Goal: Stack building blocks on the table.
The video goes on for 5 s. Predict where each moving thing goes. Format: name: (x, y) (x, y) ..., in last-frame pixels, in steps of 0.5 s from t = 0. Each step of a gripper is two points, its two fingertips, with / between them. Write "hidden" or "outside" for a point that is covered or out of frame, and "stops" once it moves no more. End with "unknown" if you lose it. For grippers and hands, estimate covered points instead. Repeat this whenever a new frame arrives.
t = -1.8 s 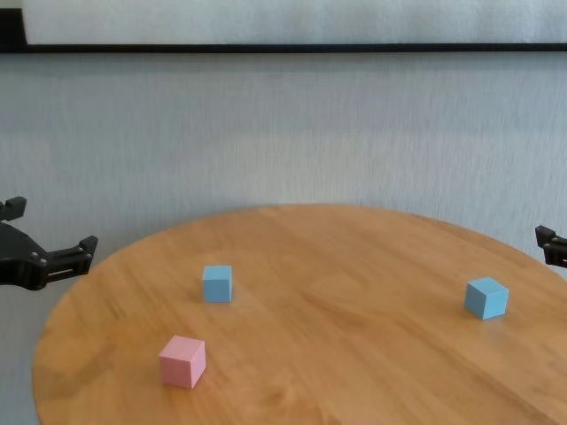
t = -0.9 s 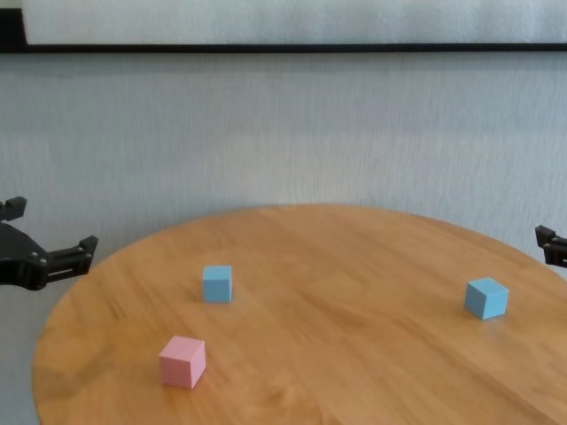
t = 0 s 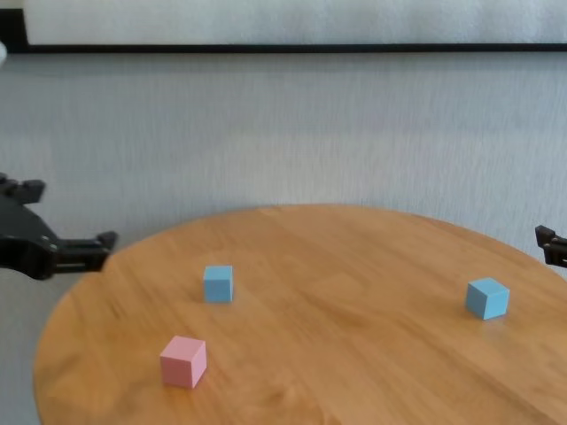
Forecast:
robot's left gripper: (51, 194)/(115, 241) (103, 216)/(167, 264) (120, 236)/(187, 278) (133, 254)/(198, 297) (138, 272)/(201, 314) (135, 287)/(197, 325) (147, 299)/(207, 338) (157, 318)/(217, 355) (158, 331)/(218, 367) (157, 336)/(218, 370) (158, 337)/(219, 370)

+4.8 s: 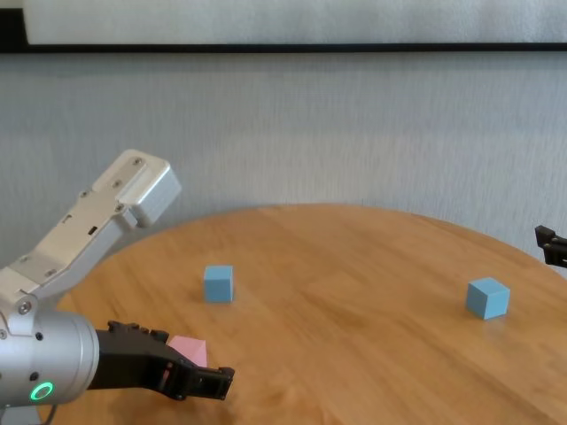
pink cube: (183, 361) (183, 361) (183, 361) (184, 362) (187, 363) (198, 355) (226, 307) (278, 278) (315, 260) (323, 265) (331, 278)
robot's left gripper: (158, 337)/(218, 370) (159, 337)/(219, 370) (159, 339)/(219, 373) (160, 343)/(217, 374) (169, 346)/(212, 371) (182, 332)/(209, 349) (220, 283)/(243, 299) (275, 250)/(297, 267) (303, 243)/(324, 261) (317, 248)/(338, 266) (316, 262)/(336, 281)

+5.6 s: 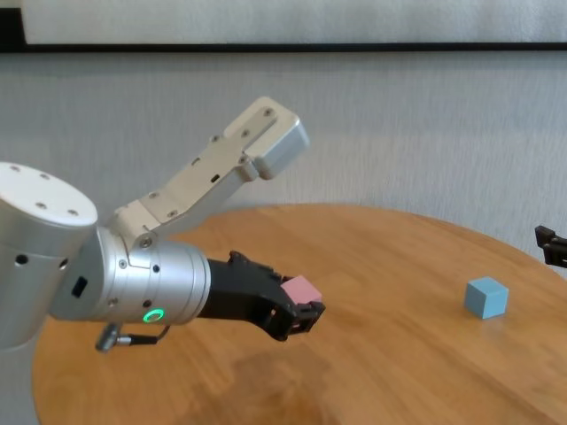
pink cube: (299, 301) (311, 293) (310, 304) (312, 322) (319, 335) (320, 342) stops
robot's left gripper: (297, 277)/(317, 296) (304, 274)/(324, 292) (301, 289)/(320, 306) (305, 307)/(324, 325) (312, 319)/(331, 337) (310, 310)/(335, 335) (283, 260)/(322, 296) (228, 225)/(276, 266) (202, 228)/(253, 269) (206, 229)/(256, 270) (209, 228)/(258, 269)
robot's right gripper: (537, 233)/outside (537, 233)/outside (537, 233)/outside (537, 233)/outside (537, 233)/outside (537, 233)/outside (537, 233)/outside (537, 233)/outside (532, 237)/outside (521, 249)/outside (493, 271)/(553, 250)

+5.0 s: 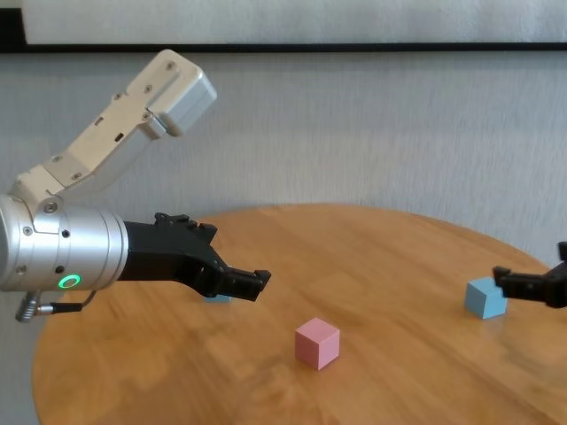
light blue cube: (486, 297) (486, 297) (486, 297) (486, 297) (486, 297) (486, 297) (488, 297) (491, 296) (495, 296) (471, 265) (437, 254)
robot's right gripper: (493, 271)/(553, 250) (473, 280)/(531, 260) (458, 283)/(516, 268) (445, 285)/(503, 271) (442, 284)/(500, 270) (443, 286)/(500, 273) (444, 291)/(501, 278) (456, 289)/(502, 279) (468, 287)/(496, 281) (454, 269)/(475, 263) (408, 249)/(428, 242)

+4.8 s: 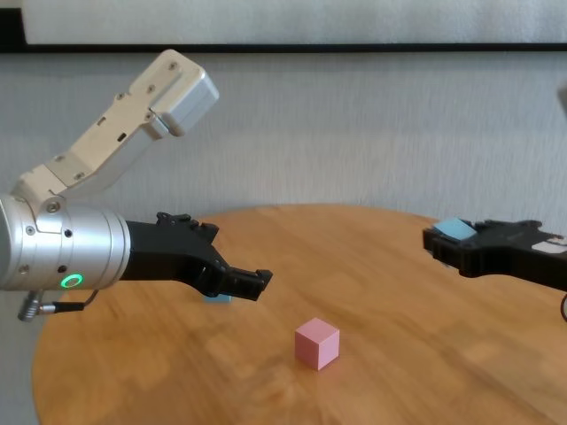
light blue cube: (454, 243) (411, 271) (358, 281) (352, 293) (350, 301) (347, 308) (340, 314) (333, 316) (326, 314) (319, 315) (317, 317)
robot's right gripper: (431, 252)/(452, 246) (371, 262)/(391, 252) (330, 283)/(348, 269) (323, 292)/(341, 277) (320, 300)/(338, 287) (316, 309)/(335, 295) (308, 313)/(326, 300) (302, 314)/(321, 300) (296, 311)/(315, 298) (290, 313)/(309, 301) (287, 314)/(306, 302)

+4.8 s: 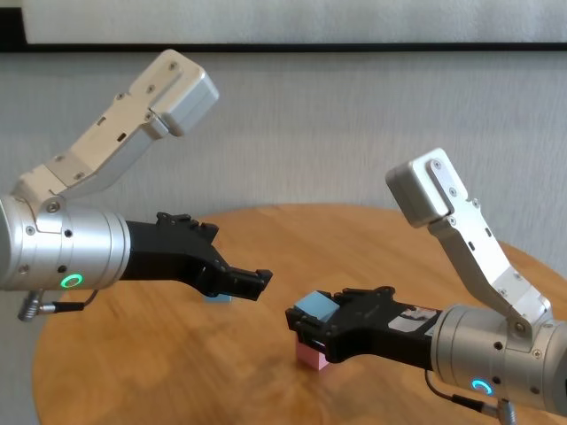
robot's left gripper: (210, 227)/(260, 269) (210, 227)/(260, 269) (210, 227)/(260, 269) (210, 227)/(260, 269) (210, 227)/(260, 269) (210, 227)/(260, 269) (210, 227)/(260, 269) (211, 227)/(260, 269) (210, 220)/(260, 263) (189, 216)/(242, 255) (157, 238)/(214, 268)
robot's right gripper: (287, 314)/(307, 302) (287, 314)/(306, 302) (289, 313)/(308, 301) (287, 312)/(311, 297) (288, 292)/(327, 270) (323, 240)/(376, 218) (408, 201)/(464, 185) (474, 195)/(531, 178) (482, 191)/(541, 174) stops

